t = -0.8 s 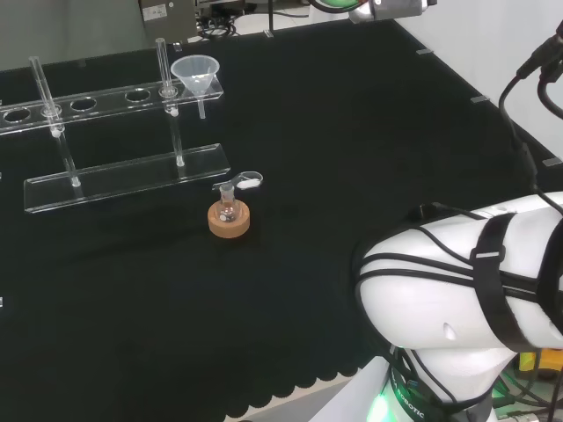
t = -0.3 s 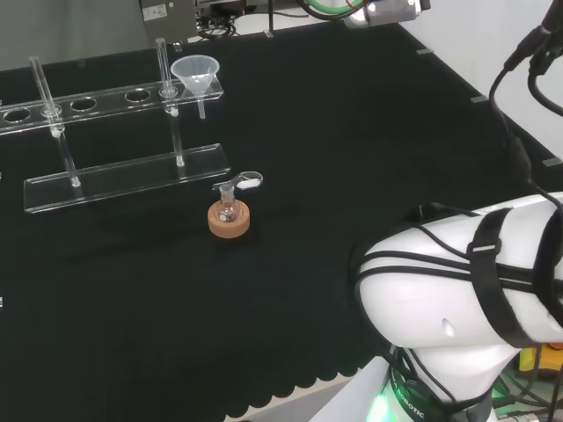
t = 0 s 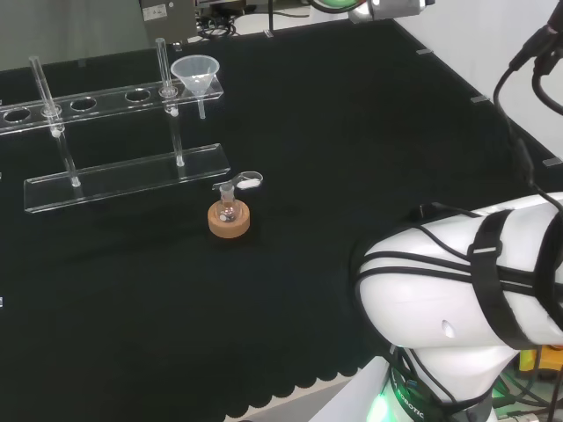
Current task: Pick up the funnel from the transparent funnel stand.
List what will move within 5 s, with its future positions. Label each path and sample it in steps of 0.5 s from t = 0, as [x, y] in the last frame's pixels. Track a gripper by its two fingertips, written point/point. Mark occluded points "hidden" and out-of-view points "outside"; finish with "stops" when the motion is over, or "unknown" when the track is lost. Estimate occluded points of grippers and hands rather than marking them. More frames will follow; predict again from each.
robot gripper: outside outside outside [229, 23]/[242, 13] [196, 40]/[209, 28] [185, 50]/[200, 38] [181, 69]/[196, 54] [183, 77]/[197, 62] [184, 86]/[198, 70] [185, 93]/[199, 76] [186, 94]/[199, 77]

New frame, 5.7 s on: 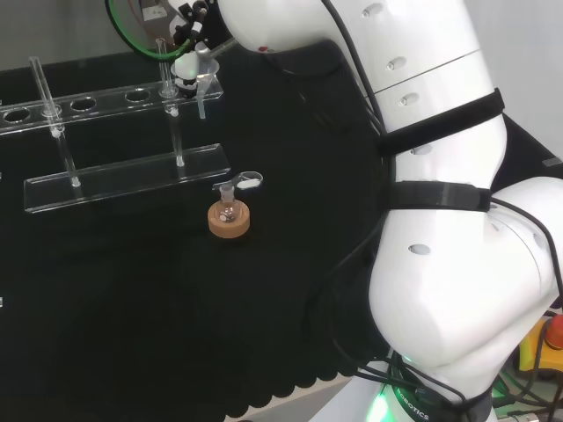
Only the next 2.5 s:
translucent plastic funnel: [196, 79] [196, 79] [197, 80] [200, 72] [205, 52] [209, 31]
robot gripper: [186, 95]/[200, 78] [190, 96]/[203, 80] [191, 98]/[203, 81] [193, 90]/[205, 74] [198, 72]/[210, 55] [202, 53]/[215, 36]

